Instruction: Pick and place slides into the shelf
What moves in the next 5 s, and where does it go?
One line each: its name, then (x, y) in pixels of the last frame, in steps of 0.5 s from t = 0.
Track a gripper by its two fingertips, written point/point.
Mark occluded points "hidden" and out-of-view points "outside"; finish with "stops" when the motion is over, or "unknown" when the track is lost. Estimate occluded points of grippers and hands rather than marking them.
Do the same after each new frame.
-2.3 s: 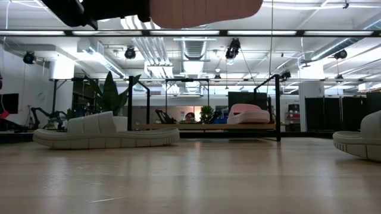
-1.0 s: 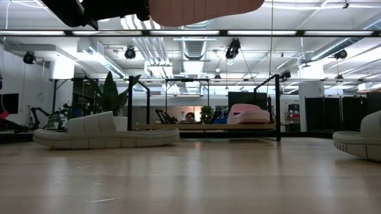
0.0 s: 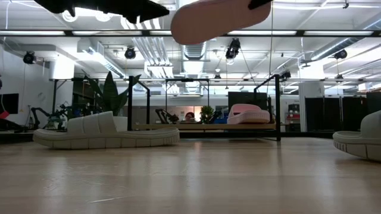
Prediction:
pink slide sandal: (220, 16) (220, 17) (219, 16) (217, 16) (219, 14) (224, 11) (230, 8) (235, 7) (238, 7) (241, 11) (244, 17)
robot's left gripper: (164, 9)/(167, 12) (177, 18)/(181, 22) (183, 23)/(183, 25) (182, 24)/(182, 25) (179, 18)/(179, 19) (185, 26)/(185, 27) (195, 16)/(195, 17) (203, 18)/(203, 18) (203, 17)/(203, 18) (202, 19)/(201, 23) (197, 20)/(198, 30)
robot's right gripper: (249, 8)/(248, 7) (249, 9)/(248, 8) (249, 9)/(248, 8) (251, 7)/(248, 6) outside outside outside outside (233, 1)/(230, 1) (231, 5)/(231, 5) (237, 15)/(237, 15)

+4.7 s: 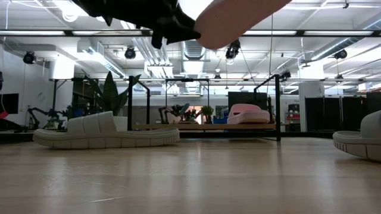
pink slide sandal: (242, 13) (245, 19) (243, 19) (240, 19) (236, 20) (235, 20) (235, 21) (233, 19) (230, 6) (226, 4) (223, 3)
robot's left gripper: (198, 28)/(197, 36) (199, 10)/(200, 21) (201, 3)/(202, 17) (194, 22)/(195, 35) (196, 23)/(196, 35) (196, 29)/(196, 31) (196, 30)/(196, 31) (197, 28)/(197, 29) (196, 22)/(196, 23) (195, 26)/(195, 27) (195, 19)/(195, 20)
robot's right gripper: (232, 8)/(232, 8) (238, 20)/(238, 20) (237, 27)/(237, 27) (232, 19)/(232, 19) (227, 18)/(227, 18) (224, 19)/(224, 19) (228, 10)/(228, 10) outside outside outside outside

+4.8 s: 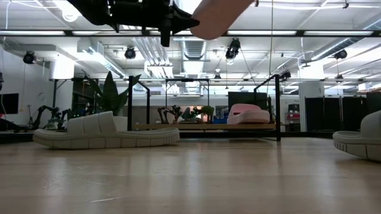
pink slide sandal: (224, 4) (221, 2) (220, 1) (219, 2) (223, 7) (228, 24) (222, 56) (220, 77) (219, 88) (218, 99) (218, 104)
robot's left gripper: (195, 20)/(195, 21) (195, 16)/(195, 16) (195, 14)/(196, 15) (195, 14)/(196, 15) (188, 19)/(191, 25) (164, 17)/(167, 14) (147, 16)/(150, 11) (150, 23)/(153, 18) (151, 24)/(154, 20) (151, 27)/(154, 24) (151, 27)/(154, 24)
robot's right gripper: outside outside outside outside outside (242, 4)/(242, 3) (233, 41)/(233, 40) (225, 68)/(226, 66) (220, 89)/(221, 87) (223, 94)/(223, 92) (222, 94)/(222, 92)

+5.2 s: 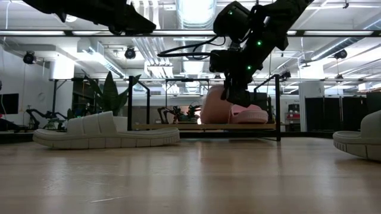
pink slide sandal: (218, 105) (219, 110) (218, 115) stops
robot's left gripper: (150, 30)/(153, 27) (149, 34)/(152, 32) (149, 34)/(152, 32) (149, 36)/(151, 34) (147, 35)/(150, 33) (146, 39)/(149, 37) (145, 41)/(148, 40) (144, 41)/(148, 41) stops
robot's right gripper: (222, 97)/(222, 95) (226, 107)/(225, 101) (227, 107)/(226, 102) (213, 93)/(212, 87) (218, 107)/(216, 100) (217, 104)/(217, 103) (214, 103)/(214, 103) (212, 105)/(211, 99) (215, 110)/(214, 105) (219, 105)/(219, 105) (220, 106)/(220, 106)

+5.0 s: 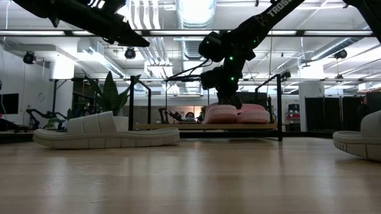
beige slide sandal: (105, 133) (105, 133) (105, 133) (105, 133) (105, 133) (105, 133) (105, 133) (105, 134) (101, 134) (113, 133) (117, 133)
robot's left gripper: (144, 44)/(147, 43) (144, 44)/(147, 43) (143, 46)/(146, 46) (137, 61)/(139, 59) (113, 83)/(116, 71) (67, 98)/(81, 87) (67, 108)/(84, 99) (72, 120)/(90, 113) (67, 124)/(87, 114) (91, 125)/(108, 108) (96, 127)/(112, 112)
robot's right gripper: (220, 106)/(220, 106) (222, 108)/(221, 101) (222, 84)/(221, 78) (236, 28)/(236, 28) (244, 32)/(243, 31) (239, 35)/(240, 34) stops

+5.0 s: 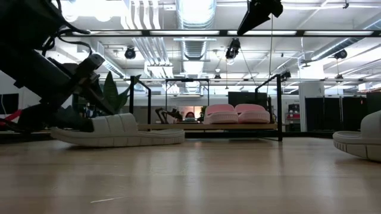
beige slide sandal: (117, 133) (124, 128) (130, 119) (142, 79) (152, 43) (157, 26) (157, 14) (154, 10) (158, 3) (165, 6) (173, 12)
robot's left gripper: (96, 127)/(112, 112) (105, 127)/(114, 117) (116, 104)/(116, 104) (130, 64)/(130, 64) (137, 35)/(137, 35) (139, 16)/(139, 16) (140, 1)/(140, 1) outside outside outside outside/(134, 10)
robot's right gripper: (238, 34)/(238, 33) (238, 34)/(238, 33) (238, 34)/(238, 33) (226, 15)/(225, 14) (221, 10)/(215, 3) (204, 24)/(194, 4) (191, 21)/(183, 4) (189, 18)/(185, 10) (190, 7)/(189, 5) (204, 15)/(203, 14) (207, 20)/(206, 19)

